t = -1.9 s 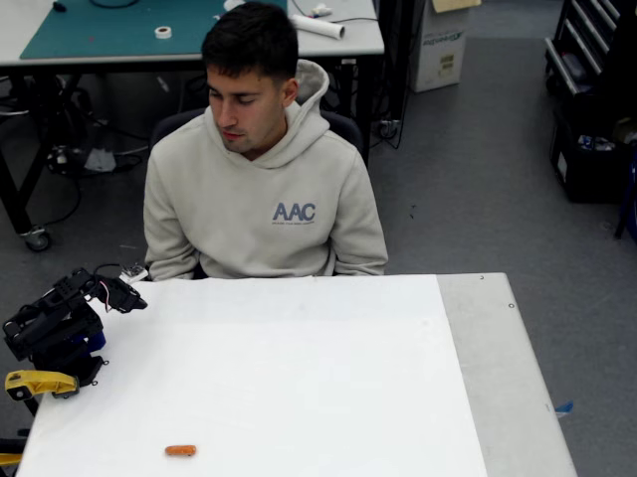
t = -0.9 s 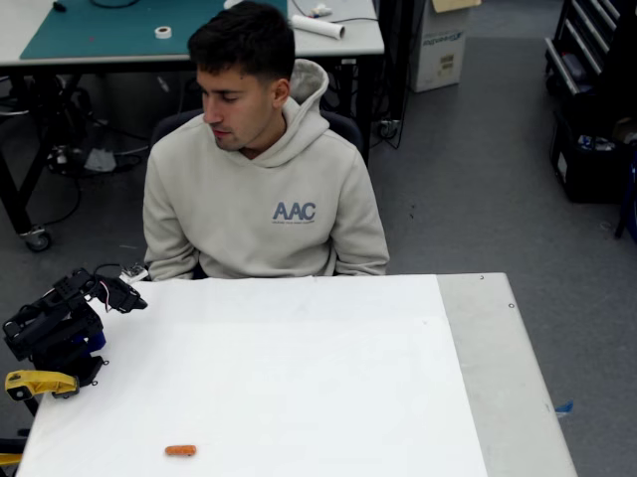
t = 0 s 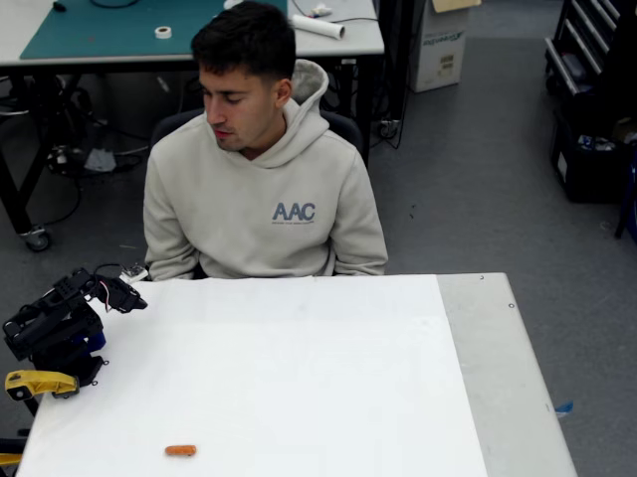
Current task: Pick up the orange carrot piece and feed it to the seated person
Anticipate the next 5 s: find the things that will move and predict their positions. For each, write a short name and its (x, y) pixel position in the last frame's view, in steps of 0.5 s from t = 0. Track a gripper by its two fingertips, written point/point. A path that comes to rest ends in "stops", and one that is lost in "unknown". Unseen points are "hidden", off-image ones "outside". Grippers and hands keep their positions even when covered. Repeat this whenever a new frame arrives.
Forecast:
gripper: (146, 306)/(146, 307) (146, 306)/(146, 307) (146, 306)/(146, 307) (146, 306)/(146, 307) (146, 306)/(146, 306) (158, 310)/(158, 310) (180, 332)/(180, 332) (209, 369)/(209, 369) (203, 397)/(203, 397) (204, 421)/(204, 421) (202, 425)/(202, 425)

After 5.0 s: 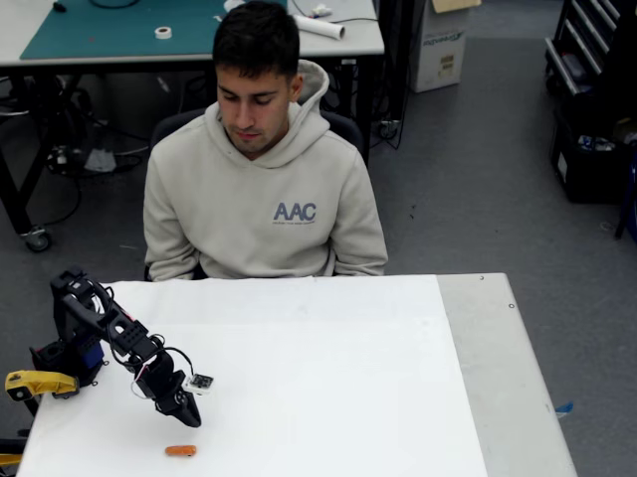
gripper: (202, 425)/(202, 425) (197, 411)/(197, 411) (192, 402)/(192, 402) (185, 418)/(185, 418) (171, 434)/(171, 434) (171, 437)/(168, 443) (171, 438)/(165, 452) (171, 438)/(165, 452) (177, 443)/(171, 457) (181, 445)/(176, 459) (181, 444)/(179, 449)

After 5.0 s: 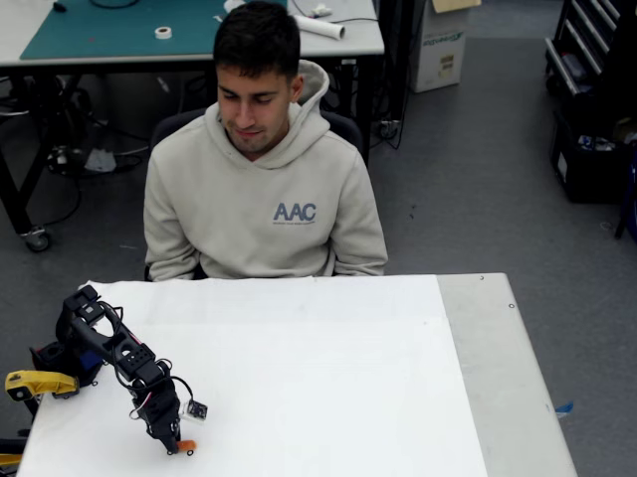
orange carrot piece: (181, 446) (192, 439) (233, 400) (268, 316) (265, 230) (262, 194) (262, 169) (251, 156) (245, 148) stops
gripper: (181, 444)/(179, 449) (187, 441)/(185, 446) (233, 404)/(233, 408) (273, 323)/(273, 326) (269, 228)/(270, 227) (263, 199)/(264, 196) (267, 170)/(267, 166) (258, 153)/(256, 150) (252, 147)/(250, 145) stops

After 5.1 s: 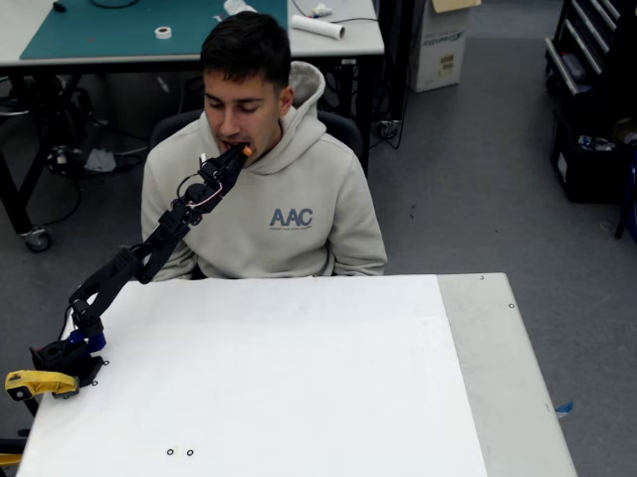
gripper: (250, 147)/(248, 145) (253, 149)/(245, 138) (273, 167)/(266, 159) (279, 177)/(278, 176) (304, 219)/(304, 219) (293, 230)/(293, 230) (254, 246)/(254, 246) (204, 253)/(204, 253) (179, 261)/(179, 261) (174, 280)/(174, 280) (160, 298)/(160, 298)

